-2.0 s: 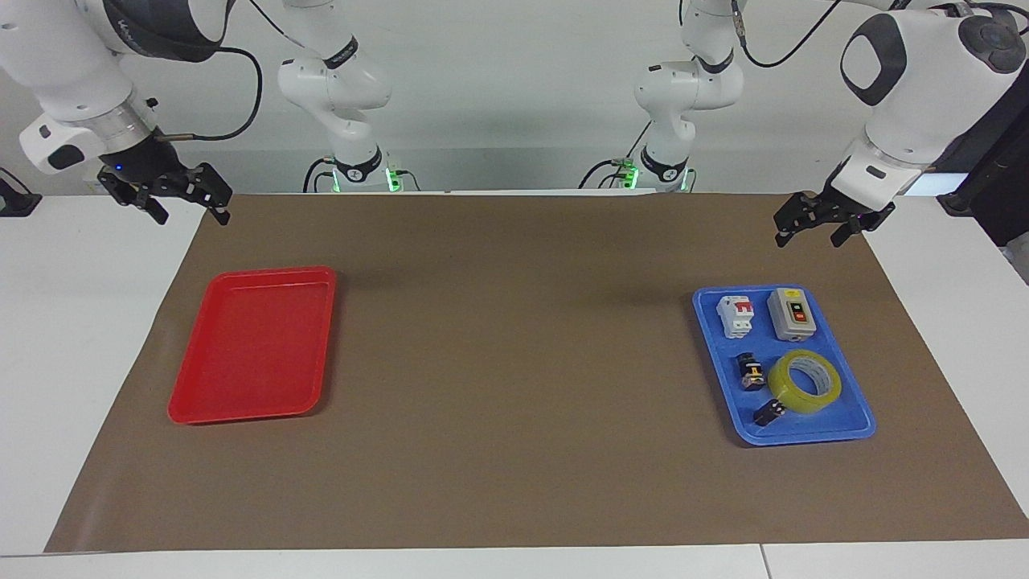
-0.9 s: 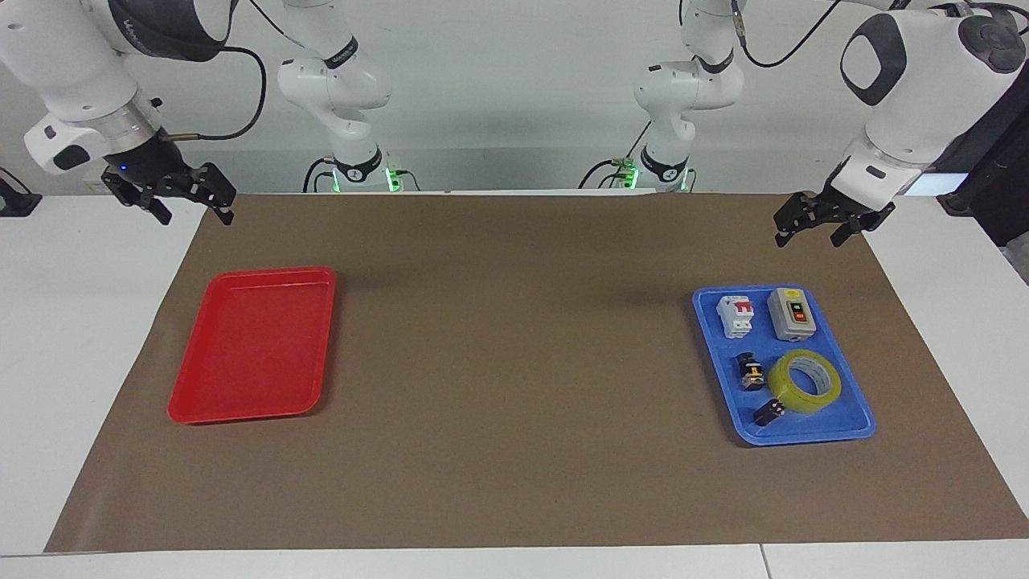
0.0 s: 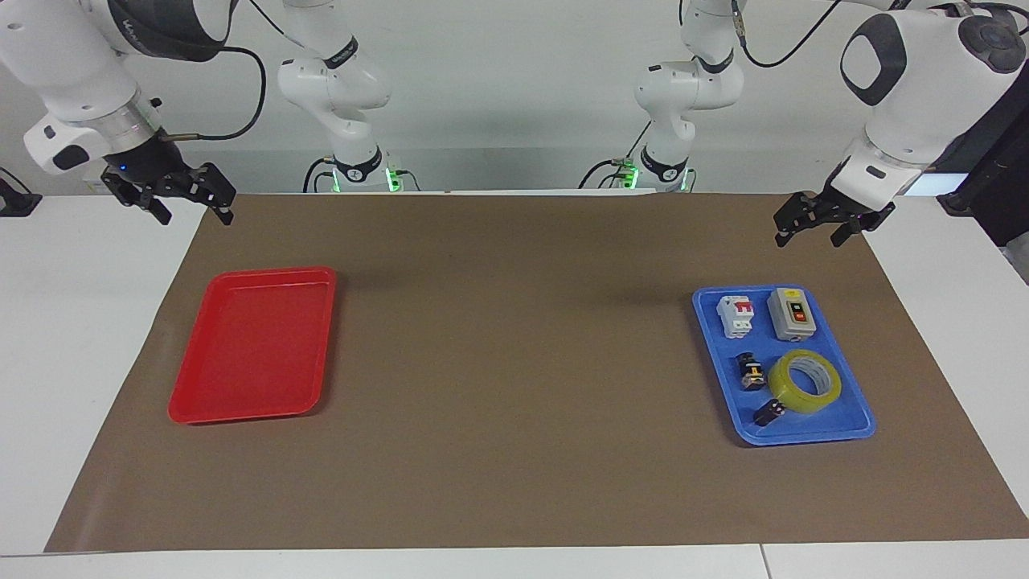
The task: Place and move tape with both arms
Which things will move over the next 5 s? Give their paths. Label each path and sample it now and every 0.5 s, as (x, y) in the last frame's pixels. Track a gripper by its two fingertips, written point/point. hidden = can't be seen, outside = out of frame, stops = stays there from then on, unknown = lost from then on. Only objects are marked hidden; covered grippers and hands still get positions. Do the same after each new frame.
robot's left gripper: (783, 242)/(835, 241) (783, 242)/(835, 241) (783, 242)/(835, 241) (783, 242)/(835, 241) (783, 242)/(835, 241) (783, 242)/(835, 241) (797, 245)/(848, 243) (816, 302)/(866, 299) (820, 362)/(866, 357) (808, 375)/(851, 370) (806, 374)/(832, 370)

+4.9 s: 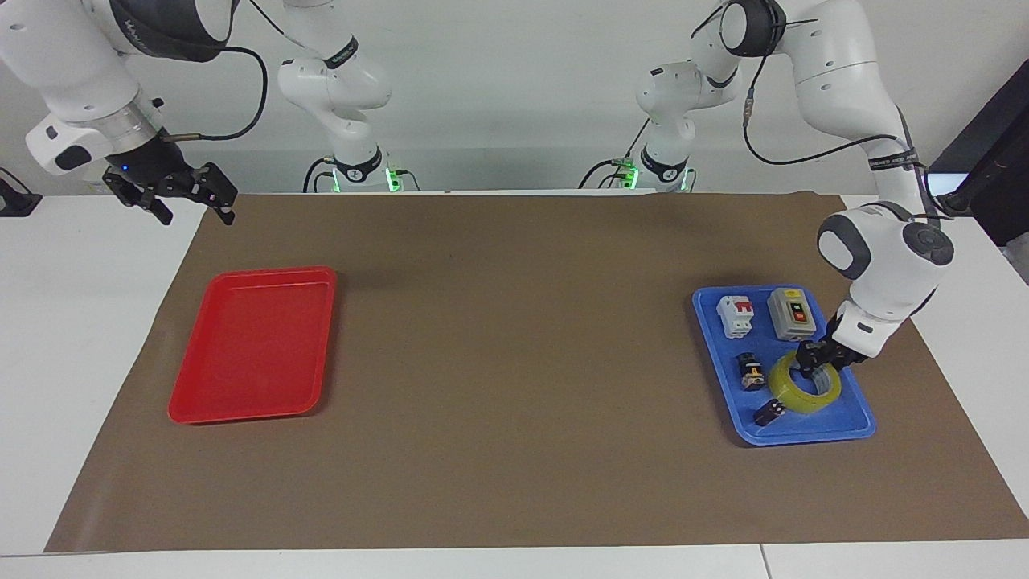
yellow tape roll: (806, 381) (798, 367) (734, 326) (579, 326) (528, 340) (521, 341) (521, 341) (521, 341) (521, 341) (500, 337) (381, 332)
robot's left gripper: (807, 375)/(834, 371) (820, 368)/(830, 367) (759, 327)/(770, 325) (596, 326)/(605, 324) (543, 341)/(553, 339) (538, 343)/(571, 336) (645, 309)/(692, 302) (742, 263)/(793, 259) (783, 226)/(836, 225) stops
robot's right gripper: (170, 220)/(228, 221) (170, 220)/(228, 221) (170, 220)/(228, 221) (171, 219)/(229, 220) (172, 219)/(230, 219) (216, 229)/(274, 225) (372, 287)/(425, 285) (468, 329)/(514, 325) (475, 340)/(513, 337) (481, 339)/(491, 339) (343, 335)/(355, 334)

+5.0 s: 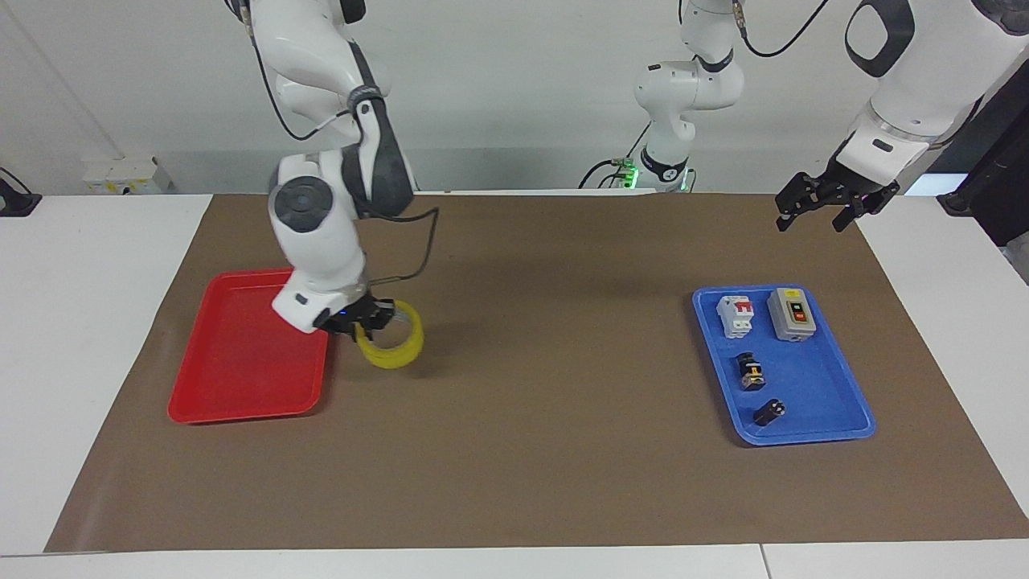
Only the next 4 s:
yellow tape roll: (389, 333) (250, 317) (258, 326) stops
robot's right gripper: (356, 337)/(367, 336) (212, 329)/(224, 327) (232, 333)/(242, 330) (211, 331)/(243, 325) (154, 258)/(216, 251) (180, 224)/(241, 219) (148, 206)/(208, 205) (152, 210)/(212, 209) (161, 216)/(223, 214)

